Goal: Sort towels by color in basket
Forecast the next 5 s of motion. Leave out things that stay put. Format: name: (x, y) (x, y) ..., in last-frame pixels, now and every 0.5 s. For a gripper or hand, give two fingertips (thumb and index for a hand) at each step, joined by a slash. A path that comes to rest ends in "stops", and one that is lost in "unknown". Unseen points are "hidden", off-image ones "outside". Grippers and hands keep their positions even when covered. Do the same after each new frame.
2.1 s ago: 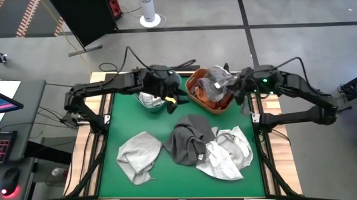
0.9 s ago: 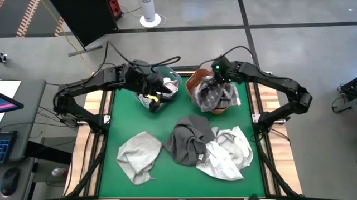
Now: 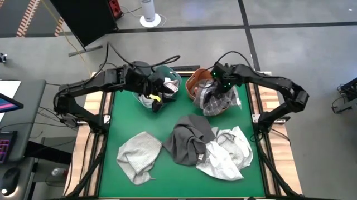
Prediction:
left robot hand: (155, 112)/(175, 100) (156, 116)/(176, 103) (156, 113)/(176, 102) (159, 111)/(179, 100) (177, 107)/(195, 95) (195, 102)/(210, 91) (200, 99)/(214, 88) (197, 98)/(210, 87) (189, 96)/(203, 83) (174, 93)/(190, 76) (169, 91)/(185, 74)
right robot hand: (211, 92)/(205, 102) (221, 83)/(211, 98) (223, 83)/(222, 93) (224, 83)/(230, 89) (221, 83)/(228, 89) (219, 83)/(227, 89) (214, 86)/(224, 93) (209, 91)/(221, 100) (203, 95)/(216, 105) (198, 99)/(210, 107) (198, 106)/(206, 113)
robot's left gripper: (174, 93)/(175, 100) (174, 96)/(175, 103) (174, 91)/(176, 98) (174, 94)/(176, 100) (178, 87)/(181, 94) (207, 81)/(210, 87) (210, 88)/(213, 92) (202, 83)/(203, 85) (194, 76)/(197, 80) (183, 72)/(186, 76) (181, 74)/(184, 78)
robot's right gripper: (221, 88)/(223, 86) (228, 73)/(235, 68) (221, 80)/(226, 76) (222, 86)/(226, 81) (226, 82)/(231, 77) (216, 80)/(221, 76) (214, 87)/(219, 83) (218, 94)/(222, 88) (204, 92)/(208, 85) (204, 100)/(208, 94) (207, 85)/(212, 80)

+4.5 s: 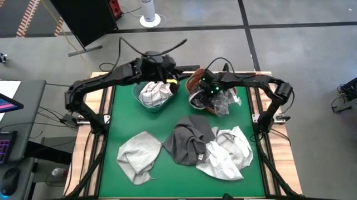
grey plaid towel: (215, 98) (215, 95) (215, 92) (216, 91) (219, 90) (221, 91) (220, 95) stops
left robot hand: (174, 93)/(190, 76) (169, 91)/(185, 74) (165, 90)/(179, 73) (155, 86)/(169, 67) (149, 84)/(163, 64) (148, 89)/(164, 68) (148, 96)/(165, 75) (147, 100)/(162, 80) stops
right robot hand: (198, 99)/(210, 107) (198, 106)/(206, 113) (198, 113)/(203, 119) (194, 114)/(199, 120) (200, 100)/(206, 109) (211, 84)/(217, 95) (207, 89)/(214, 101) (208, 91)/(217, 101) (220, 90)/(227, 98) (217, 102)/(225, 111) (216, 103)/(223, 111)
robot's left gripper: (183, 72)/(186, 76) (181, 74)/(184, 78) (177, 70)/(180, 74) (163, 57)/(166, 61) (158, 58)/(161, 63) (162, 61)/(164, 66) (163, 71)/(165, 76) (160, 73)/(163, 78) stops
robot's right gripper: (204, 100)/(208, 94) (207, 85)/(212, 80) (197, 108)/(200, 102) (192, 111)/(194, 107) (196, 96)/(196, 96) (225, 80)/(225, 80) (216, 98)/(216, 97) (218, 94)/(220, 92) (228, 96)/(234, 90) (225, 106)/(230, 99) (227, 107)/(227, 106)

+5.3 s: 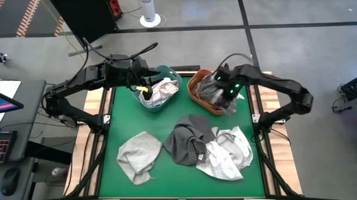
right robot hand: (216, 99)/(224, 107) (218, 93)/(221, 102) (215, 96)/(220, 105) (220, 98)/(226, 108) (230, 98)/(238, 110) (231, 99)/(239, 111) (225, 98)/(235, 112) (223, 98)/(231, 112) (221, 98)/(227, 111) (216, 98)/(222, 110) (215, 95)/(221, 108)
robot's right gripper: (225, 100)/(225, 100) (223, 89)/(224, 89) (222, 103)/(223, 102) (224, 99)/(229, 92) (243, 100)/(250, 92) (241, 102)/(248, 93) (239, 99)/(243, 93) (242, 95)/(242, 95) (226, 93)/(227, 92) (218, 100)/(218, 98) (221, 105)/(225, 98)

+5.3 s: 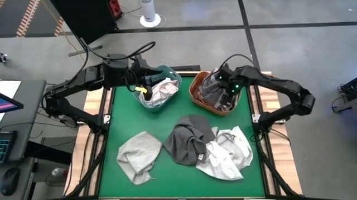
grey plaid towel: (218, 92) (218, 94) (219, 95) (222, 95) (225, 96) (227, 96) stops
orange basket: (215, 93) (215, 93) (216, 94) (219, 94) (222, 95) stops
left robot hand: (148, 100)/(165, 79) (146, 102)/(164, 83) (145, 104)/(164, 85) (145, 104)/(164, 85) (145, 105)/(163, 85) (145, 105)/(164, 85) (146, 105)/(164, 85) (146, 105)/(164, 85) (146, 105)/(164, 85) (146, 106)/(162, 87) (148, 108)/(161, 91)
right robot hand: (220, 91)/(226, 106) (209, 92)/(215, 105) (206, 93)/(211, 104) (212, 94)/(217, 106) (219, 96)/(224, 107) (224, 89)/(229, 101) (226, 84)/(230, 94) (225, 82)/(225, 91) (224, 80)/(219, 88) (221, 87)/(215, 94) (212, 94)/(205, 100)
robot's left gripper: (163, 72)/(165, 78) (162, 73)/(164, 79) (161, 80)/(163, 85) (161, 80)/(163, 85) (161, 79)/(163, 85) (162, 78)/(163, 84) (162, 79)/(163, 84) (162, 79)/(163, 84) (162, 79)/(163, 84) (161, 80)/(163, 85) (158, 86)/(160, 91)
robot's right gripper: (225, 100)/(230, 92) (207, 82)/(214, 75) (208, 100)/(212, 93) (218, 88)/(224, 81) (229, 100)/(236, 94) (231, 101)/(238, 95) (229, 87)/(237, 81) (211, 95)/(218, 89) (214, 84)/(221, 78) (212, 85)/(218, 79) (206, 95)/(212, 89)

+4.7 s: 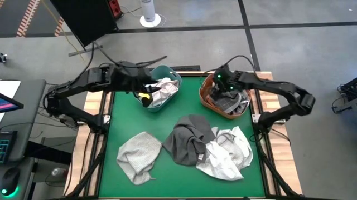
grey plaid towel: (229, 97) (226, 98) (224, 97) (223, 96) (222, 94) stops
dark grey towel: (189, 139) (189, 139) (189, 139) (189, 139) (189, 139) (189, 139) (189, 139) (188, 140) (188, 135) (194, 119) (195, 112)
orange basket: (225, 96) (221, 98) (219, 96) stops
left robot hand: (146, 107)/(161, 89) (150, 109)/(162, 92) (149, 110)/(161, 94) (149, 111)/(161, 95) (149, 111)/(161, 95) (157, 120)/(169, 105) (174, 137)/(186, 128) (183, 144)/(194, 141) (182, 135)/(193, 131) (182, 118)/(194, 111) (185, 108)/(200, 94)
right robot hand: (219, 92)/(213, 98) (208, 96)/(201, 101) (208, 93)/(201, 98) (208, 91)/(201, 96) (207, 83)/(201, 88) (214, 79)/(209, 85) (227, 88)/(225, 97) (232, 100)/(233, 112) (234, 101)/(235, 114) (225, 98)/(229, 121) (210, 95)/(213, 119)
robot's left gripper: (158, 82)/(160, 88) (158, 86)/(161, 91) (158, 86)/(161, 92) (158, 89)/(161, 94) (158, 89)/(160, 94) (161, 96)/(164, 100) (187, 124)/(188, 129) (188, 134)/(189, 139) (192, 124)/(192, 124) (198, 97)/(198, 97) (206, 86)/(206, 86)
robot's right gripper: (212, 91)/(219, 85) (200, 95)/(206, 88) (195, 83)/(201, 77) (201, 89)/(207, 84) (198, 85)/(204, 79) (204, 72)/(211, 65) (217, 88)/(223, 81) (223, 98)/(229, 91) (225, 99)/(232, 93) (217, 106)/(222, 97) (196, 105)/(199, 94)

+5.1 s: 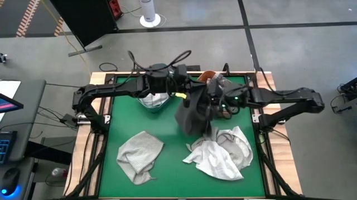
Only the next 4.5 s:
dark grey towel: (195, 111) (200, 96) (205, 81) (222, 74) (242, 68) (246, 69) (228, 81) (219, 86) (216, 88) (217, 90)
left robot hand: (186, 107)/(201, 91) (179, 94)/(195, 75) (172, 82)/(188, 59) (171, 79)/(186, 57) (171, 79)/(187, 58) (171, 79)/(187, 58) (172, 79)/(187, 59) (172, 82)/(188, 62) (172, 86)/(188, 68) (172, 87)/(188, 69)
right robot hand: (208, 94)/(209, 118) (215, 80)/(216, 88) (222, 66)/(222, 59) (241, 66)/(244, 54) (262, 70)/(270, 54) (262, 72)/(268, 55) (227, 72)/(224, 57) (215, 77)/(210, 65) (217, 85)/(215, 77) (216, 94)/(219, 102)
robot's left gripper: (206, 84)/(206, 84) (202, 70)/(202, 70) (184, 50)/(188, 55) (183, 55)/(187, 61) (181, 52)/(186, 57) (181, 52)/(186, 57) (181, 52)/(186, 57) (183, 60)/(188, 65) stops
robot's right gripper: (192, 104)/(195, 94) (186, 95)/(187, 93) (203, 70)/(204, 70) (249, 30)/(249, 29) (263, 42)/(264, 41) (266, 44)/(266, 44) (222, 66)/(223, 65) (203, 51)/(203, 51) (226, 91)/(227, 91) (225, 104)/(226, 104)

